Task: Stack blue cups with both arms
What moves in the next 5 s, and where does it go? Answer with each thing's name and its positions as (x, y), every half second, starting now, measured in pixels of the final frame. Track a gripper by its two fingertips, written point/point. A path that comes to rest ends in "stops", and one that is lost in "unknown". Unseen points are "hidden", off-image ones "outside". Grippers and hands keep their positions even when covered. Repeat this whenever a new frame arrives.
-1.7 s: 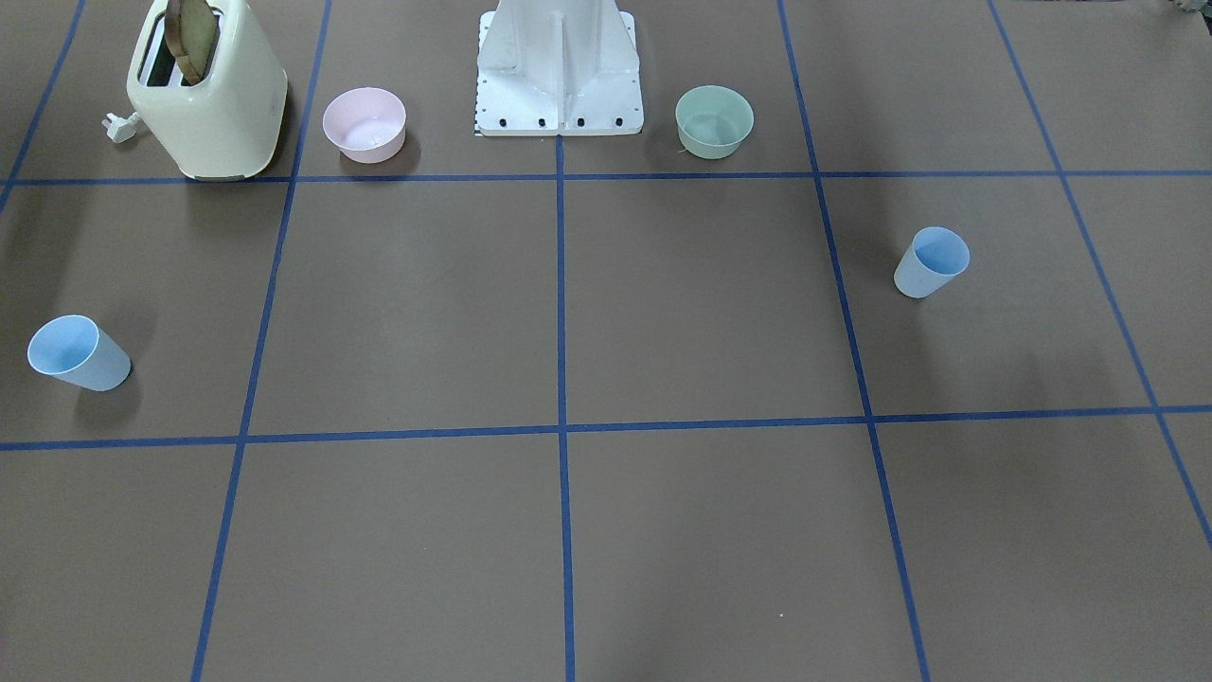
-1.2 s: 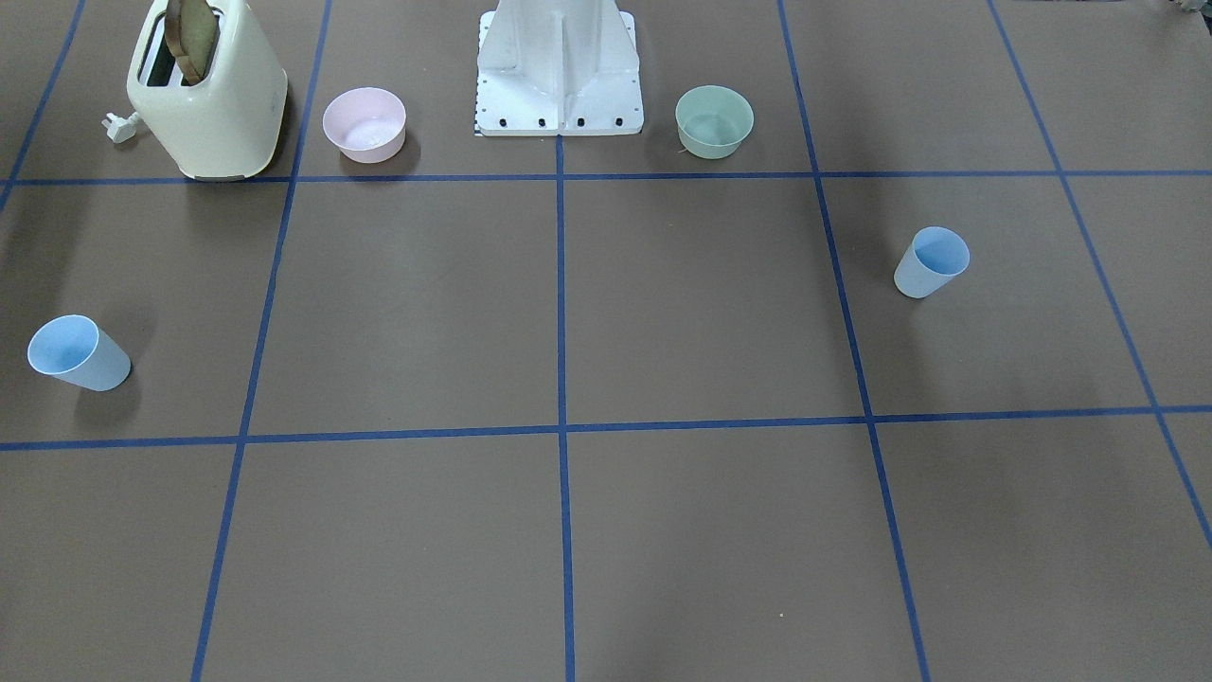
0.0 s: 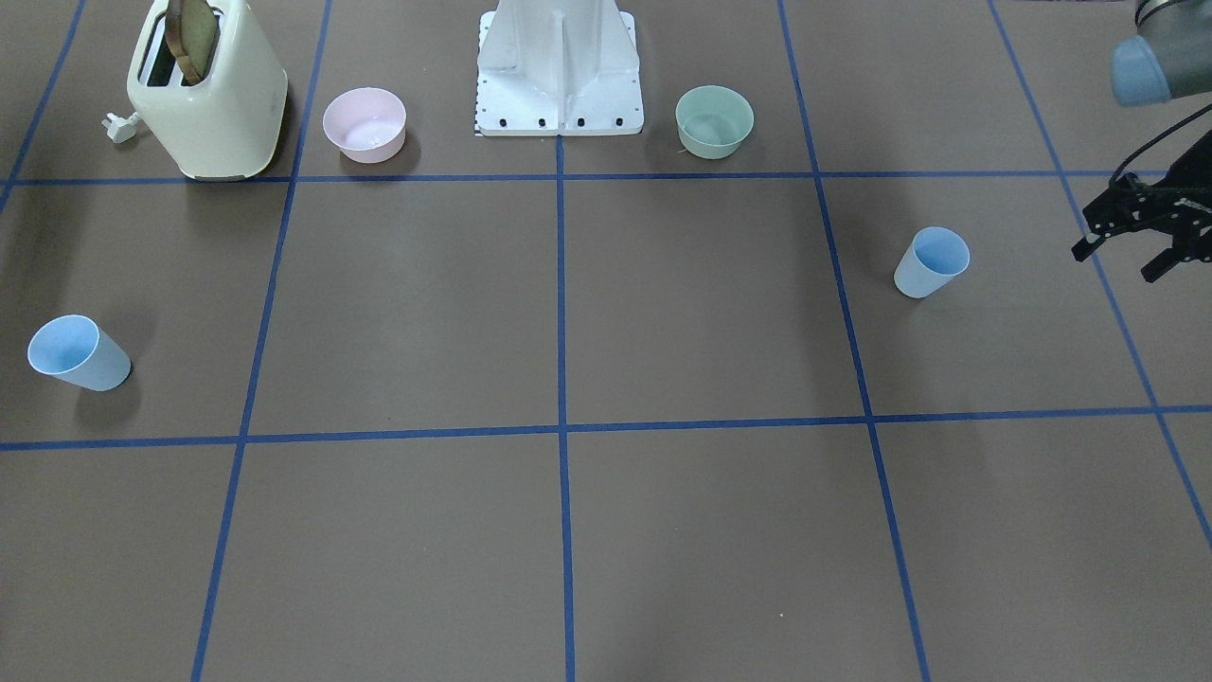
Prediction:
light blue cup: (932, 263) (932, 263) (928, 258) (917, 246) (873, 242) (728, 262) (583, 283) (558, 290) stops
robot's left gripper: (1146, 280)/(1079, 260) (1046, 275)/(982, 264) (992, 278)/(941, 269) (951, 266)/(949, 266) (906, 257)/(904, 256) (742, 267)/(740, 267) (604, 288)/(602, 287) (578, 306)/(576, 305) (581, 307)/(576, 307) (604, 298)/(553, 288) (792, 301)/(711, 286)

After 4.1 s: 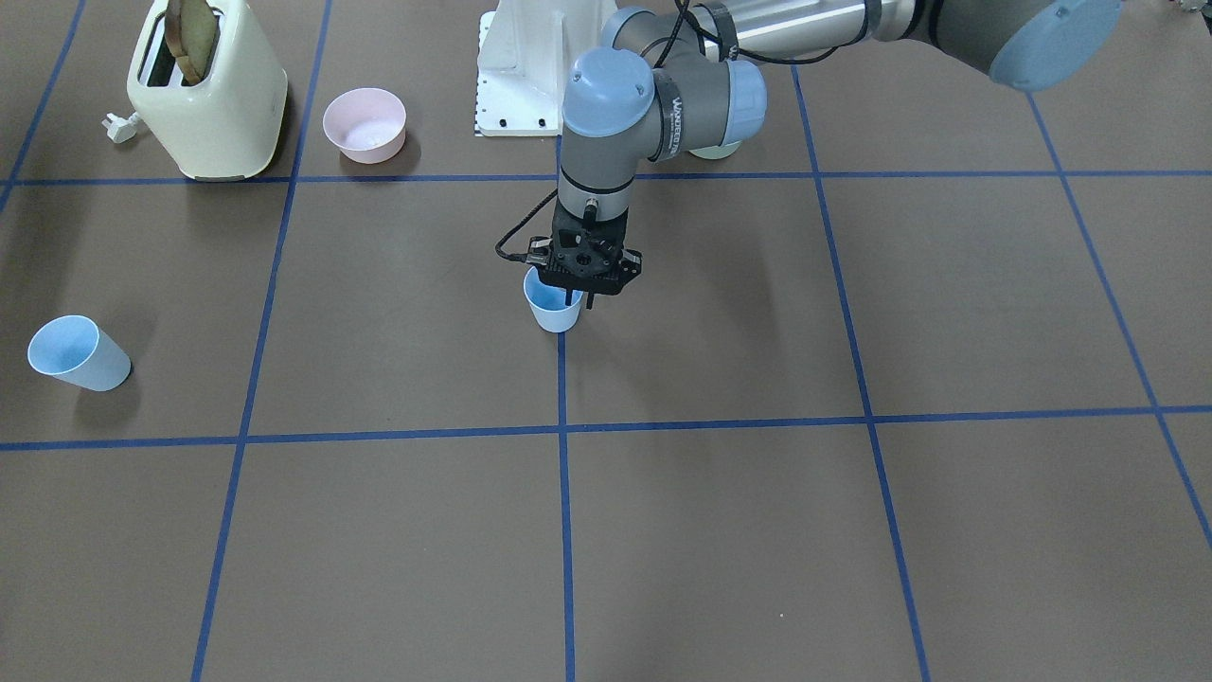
light blue cup: (80, 352) (80, 352) (80, 352) (80, 352) (80, 352) (80, 352) (80, 352) (82, 352) (95, 347) (135, 334) (301, 308)
robot's left gripper: (584, 307)/(572, 305) (634, 294)/(569, 280) (882, 313)/(798, 297) (1203, 311)/(1110, 288) outside outside outside outside outside outside outside
robot's right gripper: outside outside outside outside (11, 312)/outside (32, 327)/outside (62, 336)/outside (70, 348)/(19, 357) (53, 352)/(51, 353) (78, 347)/(75, 347) (312, 305)/(309, 305)

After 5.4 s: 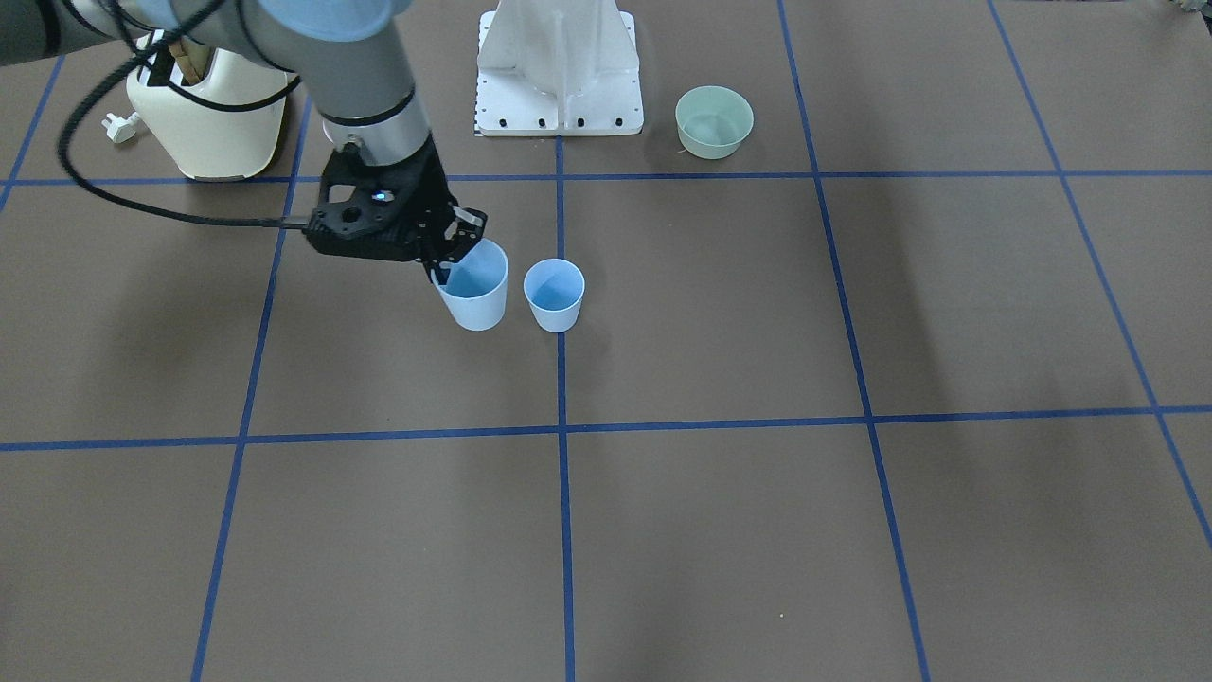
light blue cup: (472, 284) (544, 265) (550, 272) (551, 281) stops
robot's right gripper: (452, 280)/(449, 280) (516, 260)/(514, 259) (527, 262)/(525, 262) (524, 263)/(521, 262) (561, 271)/(507, 267) (461, 309)/(384, 303) (186, 363)/(89, 374) outside outside outside outside

